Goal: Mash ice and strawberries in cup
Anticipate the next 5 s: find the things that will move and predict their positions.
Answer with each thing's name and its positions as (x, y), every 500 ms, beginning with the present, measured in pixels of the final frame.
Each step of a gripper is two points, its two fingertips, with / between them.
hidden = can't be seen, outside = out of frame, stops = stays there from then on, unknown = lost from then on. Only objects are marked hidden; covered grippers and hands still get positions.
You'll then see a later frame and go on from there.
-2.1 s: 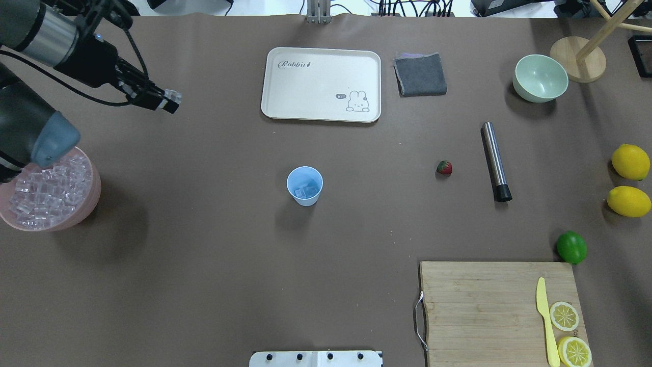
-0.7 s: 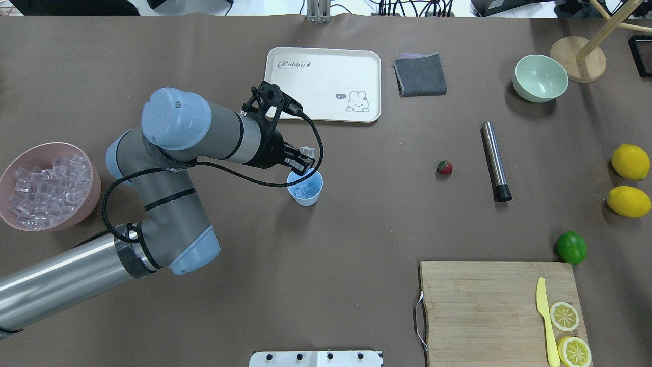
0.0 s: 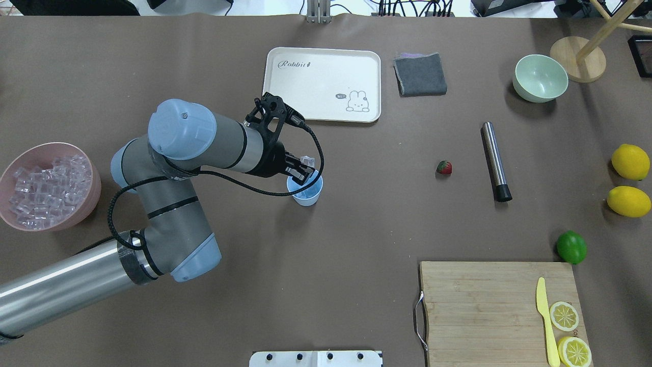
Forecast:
clear ice cube: (307, 164) (305, 168) hidden (307, 188) stops
robot's left gripper: (304, 166)/(313, 173) (302, 169)/(311, 176) (289, 161)/(314, 181) (265, 143)/(291, 164) (189, 108)/(214, 127) (95, 71)/(119, 90) (13, 65)/(33, 86) outside outside outside outside
robot's right gripper: outside outside outside outside (651, 153)/outside (589, 139)/(625, 134) (525, 137)/(563, 133) (489, 155)/(527, 150) (453, 171)/(491, 167) (445, 169)/(483, 165) (441, 167)/(478, 162)

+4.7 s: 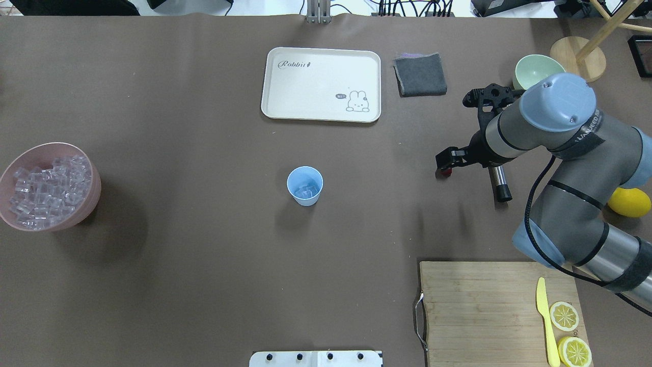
red strawberry: (444, 168) (444, 168) (444, 168) (444, 168) (444, 168) (444, 168) (444, 168) (443, 168) (443, 161) (444, 147) (432, 132)
robot's right gripper: (442, 168)/(480, 164) (440, 165)/(477, 160) (428, 158)/(465, 156) (422, 160)/(458, 158) (423, 161)/(458, 158) (423, 161)/(455, 158) (424, 165)/(453, 162) (433, 162)/(445, 161) (435, 158)/(443, 157) (436, 139)/(445, 139) (426, 123)/(433, 123)

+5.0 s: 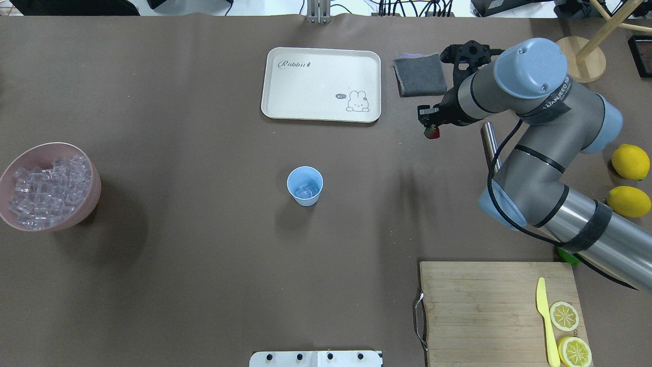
red strawberry: (432, 131) (398, 121) (357, 136) (337, 158) (316, 181) (307, 187) (304, 180) (300, 176) (300, 176) (304, 182) (305, 183)
robot's right gripper: (425, 123)/(433, 123) (392, 109)/(400, 108) (351, 124)/(359, 124) (321, 151)/(329, 151) (303, 175)/(311, 174) (298, 174)/(306, 173) (298, 168)/(306, 166) (292, 163)/(301, 162) (292, 161)/(301, 159) (285, 162)/(320, 155) (338, 142)/(375, 138)

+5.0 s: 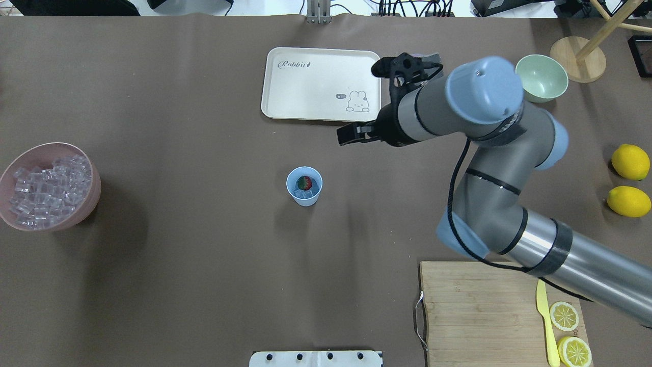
robot's right gripper: (339, 141)/(376, 137) (387, 118)/(425, 121) (405, 114)/(443, 121) (443, 112)/(481, 117) (502, 105)/(542, 102) (512, 111)/(551, 106) (510, 113)/(548, 107) (503, 109)/(540, 105) (493, 114)/(531, 113) (476, 129)/(512, 127) (475, 134)/(510, 132)

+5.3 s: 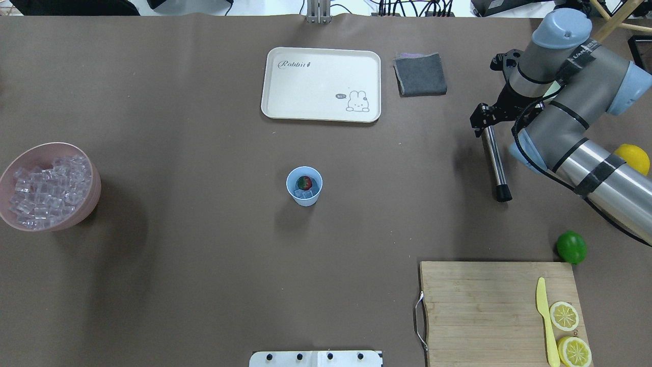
steel muddler with black tip: (496, 162) (496, 162) (496, 162) (496, 162) (496, 162) (495, 154) (495, 145) (492, 125) (470, 96) (447, 66) (407, 58)
robot's right gripper: (477, 135)/(511, 134) (479, 137)/(507, 136) (479, 137)/(508, 137) (477, 136)/(508, 136) (475, 140)/(503, 140) (477, 141)/(498, 142) (483, 135)/(494, 135) (481, 104)/(492, 105) (460, 70)/(471, 70) (435, 39)/(447, 37) (397, 28)/(408, 25)

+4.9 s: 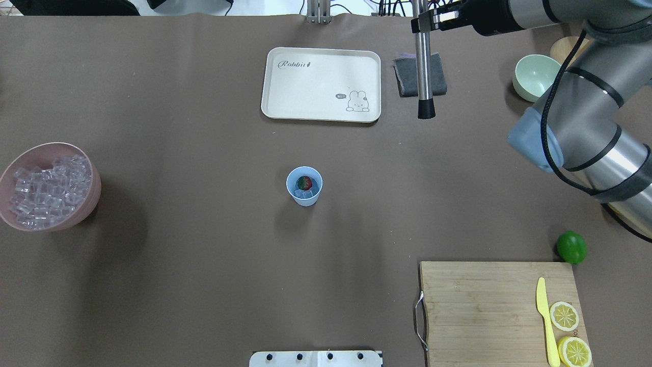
steel muddler with black tip: (423, 55) (366, 68) (323, 94) (310, 103) (301, 115) (299, 129) (296, 143) (296, 150) (296, 154) (295, 146) (293, 132)
robot's right gripper: (411, 27)/(422, 24) (356, 41)/(367, 38) (315, 70)/(328, 67) (298, 82)/(312, 78) (289, 90)/(303, 86) (286, 105)/(300, 100) (284, 126)/(297, 120) (285, 134)/(298, 129) (285, 138)/(298, 132) (283, 129)/(295, 124) (281, 115)/(294, 108)

